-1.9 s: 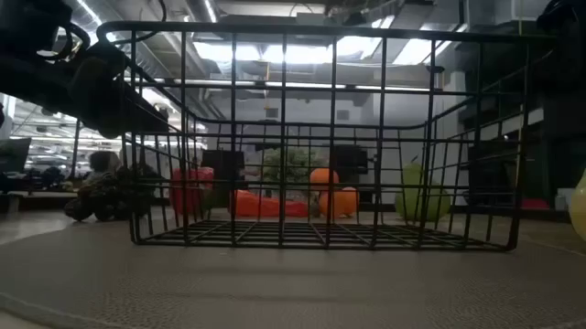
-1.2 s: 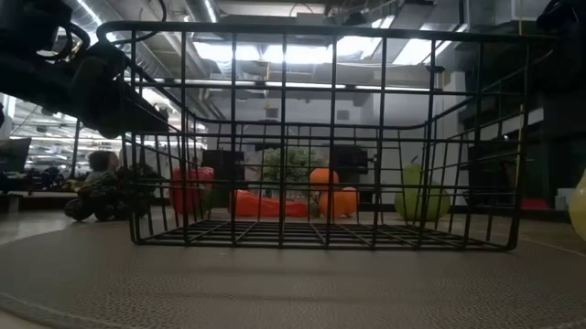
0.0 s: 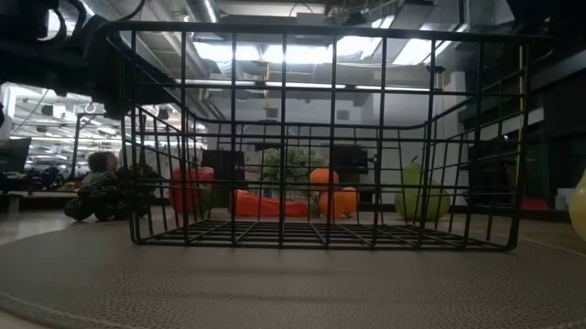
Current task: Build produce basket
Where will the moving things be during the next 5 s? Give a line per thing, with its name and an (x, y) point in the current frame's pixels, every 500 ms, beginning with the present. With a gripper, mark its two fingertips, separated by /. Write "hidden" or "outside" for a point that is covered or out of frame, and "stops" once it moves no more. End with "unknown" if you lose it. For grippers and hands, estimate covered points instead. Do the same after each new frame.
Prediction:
robot's left gripper: (176, 94)/(177, 82) (175, 96)/(178, 76) (178, 62)/(172, 32) outside outside (190, 37)/(186, 10) (191, 40)/(188, 13) (191, 40)/(188, 14) (191, 41)/(188, 15) (191, 45)/(189, 20) (191, 45)/(189, 20)
robot's right gripper: outside outside outside outside outside/(466, 4) (454, 71)/(459, 78) (417, 126)/(424, 129) (406, 153)/(412, 155) (405, 160)/(413, 160) (414, 162)/(422, 162) (418, 162)/(424, 162)

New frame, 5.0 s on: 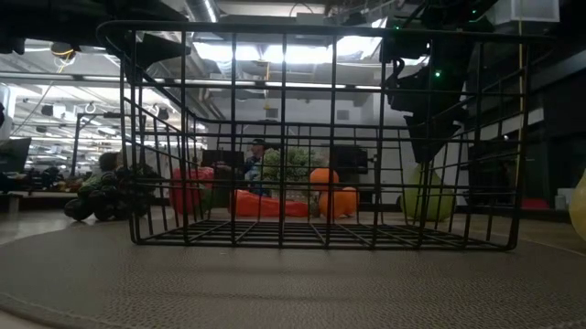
green pear: (428, 195) (409, 158) (391, 121) (373, 84) (319, 130) (269, 167) (229, 172) (202, 175) stops
robot's right gripper: (418, 162)/(424, 162) (420, 162)/(421, 162) (409, 139)/(409, 139) (368, 45)/(368, 45) outside outside outside outside outside (432, 26)/(432, 26) (423, 27)/(423, 27)

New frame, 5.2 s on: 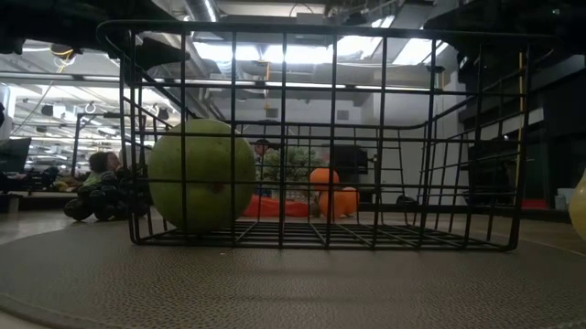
robot's left gripper: (190, 48)/(190, 26) outside (179, 46)/(187, 36) (187, 88)/(196, 83) (191, 116)/(198, 117) (193, 146)/(199, 148) (194, 152)/(201, 154) (198, 160)/(204, 163) (197, 162)/(203, 165) stops
robot's right gripper: (422, 26)/(422, 26) (421, 27)/(421, 28) (421, 27)/(421, 27) (421, 24)/(421, 24) (422, 24)/(420, 30) (421, 28)/(418, 38) (421, 37)/(418, 46) stops

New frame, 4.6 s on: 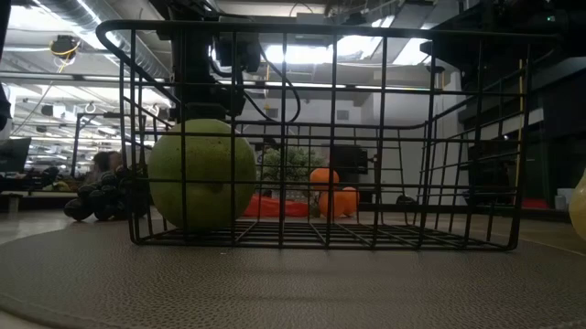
green pear: (202, 175) (202, 175) (202, 175) (202, 175) (202, 175) (202, 175) (202, 175) (205, 176) (211, 178) (217, 180) (235, 184)
red bell pepper: hidden hidden (221, 130) (258, 79) (296, 28) (312, 45) (325, 55) (332, 79) (335, 126) (338, 173) (339, 192)
robot's left gripper: (198, 163)/(200, 164) (199, 161)/(199, 161) (226, 93)/(226, 93) outside outside (320, 6)/(320, 6) (335, 15)/(335, 15) (334, 18)/(334, 18) (340, 15)/(340, 11) (340, 15)/(339, 11) (244, 56)/(243, 54)

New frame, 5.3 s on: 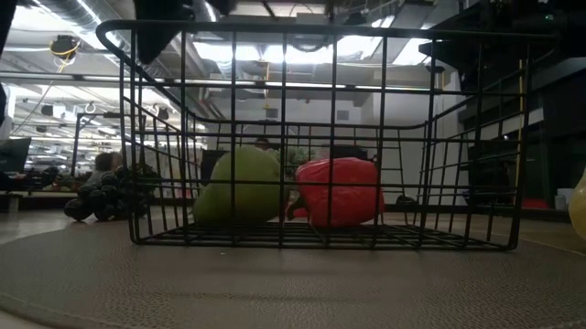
yellow bell pepper: hidden hidden hidden hidden hidden hidden hidden hidden hidden (138, 190) (145, 178)
robot's left gripper: (152, 60)/(152, 60) (144, 11)/(144, 11) (121, 98)/(123, 98) (124, 141)/(139, 143) (138, 163)/(155, 163) (112, 162)/(131, 164) (124, 168)/(143, 169) (118, 182)/(136, 186) (119, 182)/(132, 187) (125, 179)/(134, 183) (132, 178)/(133, 178)
robot's right gripper: (419, 36)/(416, 46) (419, 36)/(416, 47) (419, 36)/(416, 47) (419, 36)/(416, 47) (419, 41)/(416, 51) (420, 52)/(417, 61) stops

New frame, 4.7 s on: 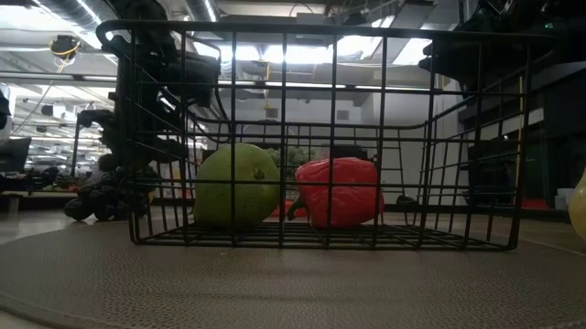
yellow bell pepper: (138, 190) (149, 169) (175, 135) (247, 52) (267, 1) hidden (290, 1) (321, 1) hidden (366, 0) (365, 3)
robot's left gripper: (128, 179)/(132, 182) (134, 174)/(135, 174) (176, 124)/(176, 124) (240, 44)/(240, 44) outside outside outside outside outside outside (341, 8)/(341, 7)

